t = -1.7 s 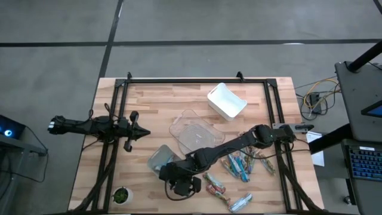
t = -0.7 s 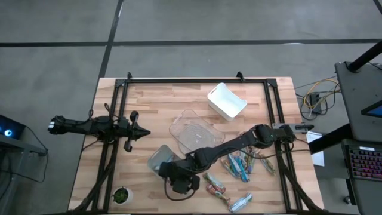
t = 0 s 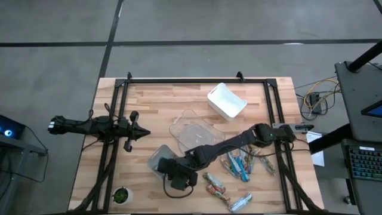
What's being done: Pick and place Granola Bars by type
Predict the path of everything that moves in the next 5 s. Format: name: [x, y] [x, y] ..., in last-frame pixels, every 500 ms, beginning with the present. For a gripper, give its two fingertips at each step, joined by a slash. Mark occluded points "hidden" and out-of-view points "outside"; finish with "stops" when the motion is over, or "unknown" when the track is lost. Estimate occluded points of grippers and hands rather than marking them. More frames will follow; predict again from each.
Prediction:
right gripper: [175, 173]/[179, 171] [172, 170]/[176, 168] [171, 168]/[174, 167] [168, 169]/[176, 165] [173, 170]/[184, 164] [191, 177]/[202, 169] [208, 182]/[219, 174] [222, 183]/[233, 177] [228, 182]/[240, 180] [223, 183]/[235, 185] [216, 185]/[228, 189]

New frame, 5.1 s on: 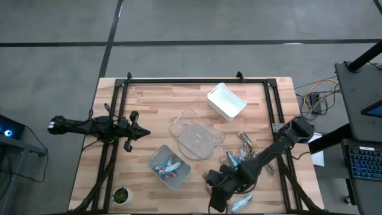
red and teal granola bar: [214, 183] [214, 183] [214, 183] [214, 183] [214, 183] [214, 183] [214, 183] [214, 184] [209, 184] [199, 182] [194, 175]
right gripper: [215, 185]/[227, 190] [210, 180]/[221, 186] [208, 179]/[219, 186] [208, 179]/[218, 186] [208, 179]/[218, 186] [211, 181]/[215, 185] [211, 181]/[215, 184] [211, 182]/[214, 184] [207, 182]/[210, 185] [198, 180]/[201, 182] [193, 174]/[196, 176]

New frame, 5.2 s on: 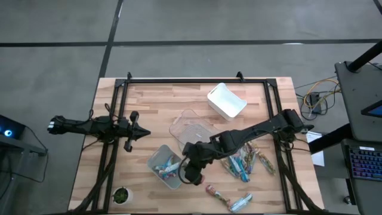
red and teal granola bar: [193, 173] [183, 177] [177, 170] [174, 167] [172, 165] [174, 167] [173, 166] [172, 164] [171, 163] stops
right gripper: [192, 171]/[195, 173] [182, 175]/[185, 177] [175, 169]/[178, 171] [172, 166]/[175, 168] [170, 164]/[173, 166] [172, 165]/[175, 167] [172, 165]/[175, 167] [171, 163]/[174, 166] [169, 163]/[175, 166] [168, 162]/[177, 166] [169, 162]/[179, 167]

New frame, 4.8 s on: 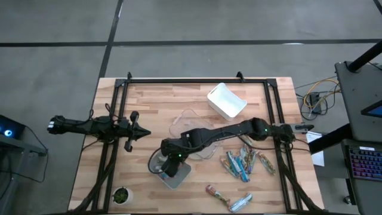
right gripper: [167, 161]/[178, 167] [171, 163]/[182, 167] [174, 164]/[186, 168] [180, 163]/[192, 165] [190, 157]/[202, 158] [202, 150]/[215, 150] [212, 146]/[224, 145] [217, 154]/[230, 154] [224, 166]/[236, 167] [228, 178]/[240, 179] [229, 188]/[241, 191]

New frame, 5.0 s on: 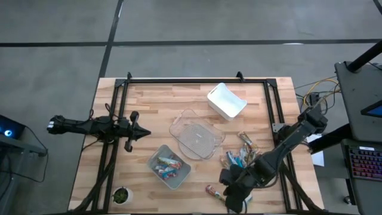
right gripper: [229, 188]/[241, 191] [224, 191]/[236, 195] [219, 194]/[231, 199] [214, 197]/[226, 201] [210, 195]/[222, 199] [210, 193]/[222, 198] [210, 193]/[222, 198] stops

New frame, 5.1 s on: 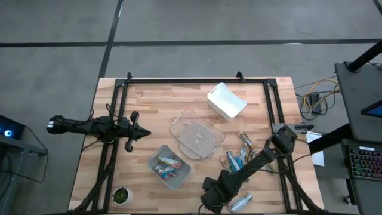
red and tan granola bar: [218, 195] [218, 195] hidden hidden [207, 193] hidden [180, 171] [174, 171] [171, 169] stops
right gripper: [214, 193]/[220, 197] [215, 193]/[218, 196] [214, 193]/[217, 196] [214, 193]/[217, 195] [205, 192]/[209, 193] [192, 180]/[195, 181] [181, 171]/[185, 172] [175, 171]/[178, 172] [171, 169]/[175, 171] stops

